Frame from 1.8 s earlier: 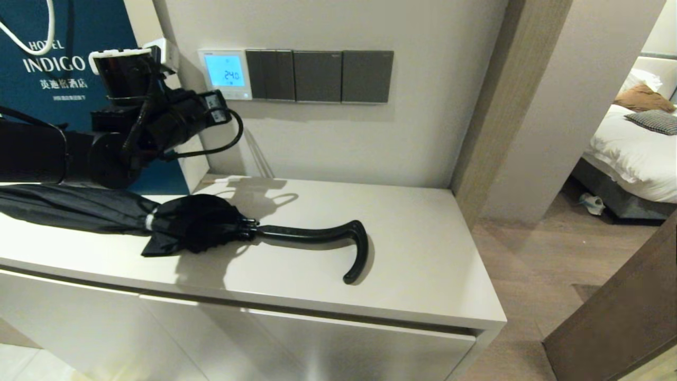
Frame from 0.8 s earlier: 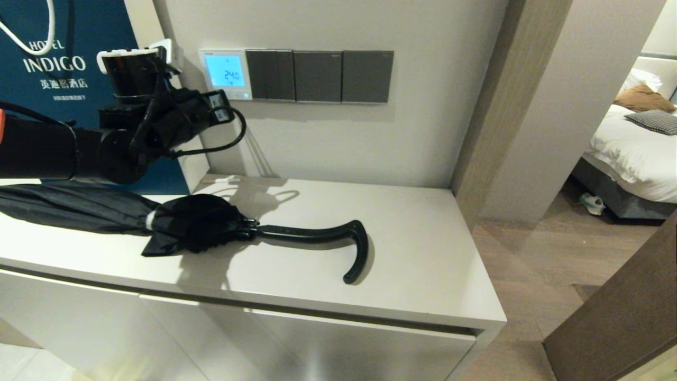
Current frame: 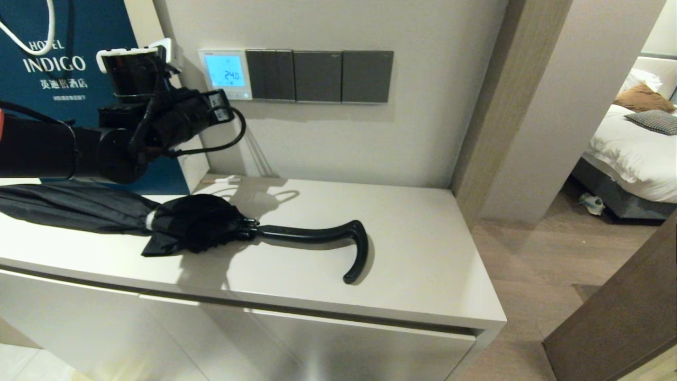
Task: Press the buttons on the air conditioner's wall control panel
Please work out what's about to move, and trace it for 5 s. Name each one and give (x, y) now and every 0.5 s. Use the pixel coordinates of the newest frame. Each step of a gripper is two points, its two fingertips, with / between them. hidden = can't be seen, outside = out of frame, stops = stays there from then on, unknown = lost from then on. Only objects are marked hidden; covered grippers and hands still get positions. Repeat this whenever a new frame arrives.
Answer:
robot's left gripper: (221, 97)/(222, 97) (218, 102)/(219, 102) (207, 109)/(208, 109) (175, 114)/(176, 114) (130, 134)/(131, 134) (76, 151)/(77, 151) outside outside outside outside outside

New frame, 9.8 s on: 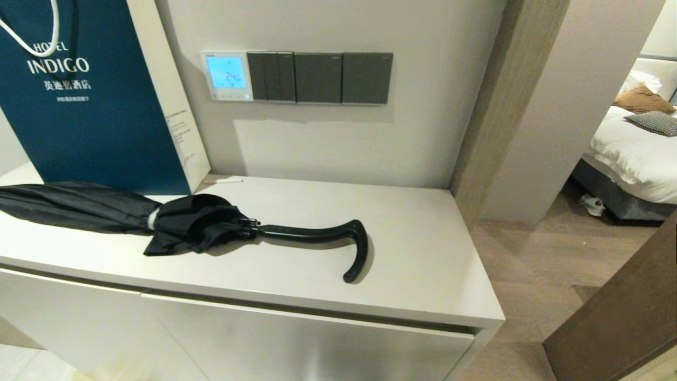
robot's left gripper: outside outside (24, 187)/(26, 187) (123, 160)/(124, 160) (166, 155)/(167, 155) (218, 134)/(219, 134) (231, 128)/(232, 128) (239, 129)/(240, 129) (240, 119)/(241, 119) (247, 114)/(248, 114) (248, 104)/(249, 104)

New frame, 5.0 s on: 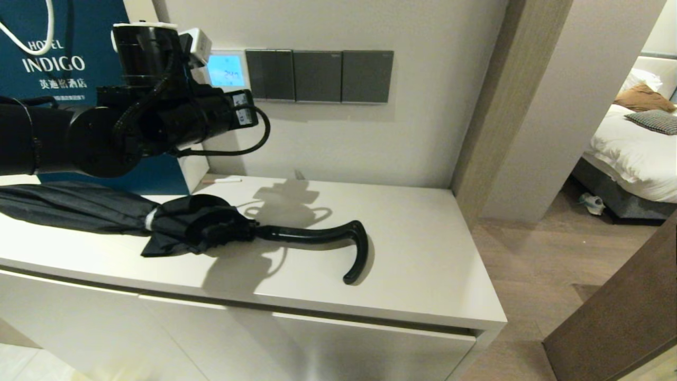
robot's left gripper: (248, 104)/(249, 104) (251, 106)/(252, 106) (248, 105)/(249, 105) (247, 104)/(248, 104) (248, 105)/(249, 105) (248, 98)/(249, 98) (247, 99)/(248, 99) (237, 96)/(238, 96) stops

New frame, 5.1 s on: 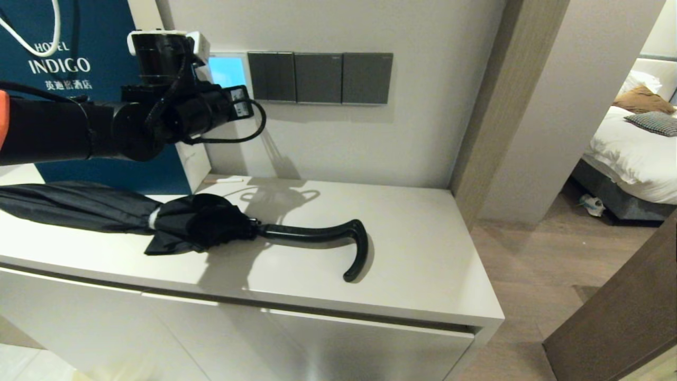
robot's left gripper: (238, 99)/(239, 99) (206, 105)/(207, 104) (180, 88)/(181, 87) (149, 134)/(151, 134) outside outside outside outside outside outside outside

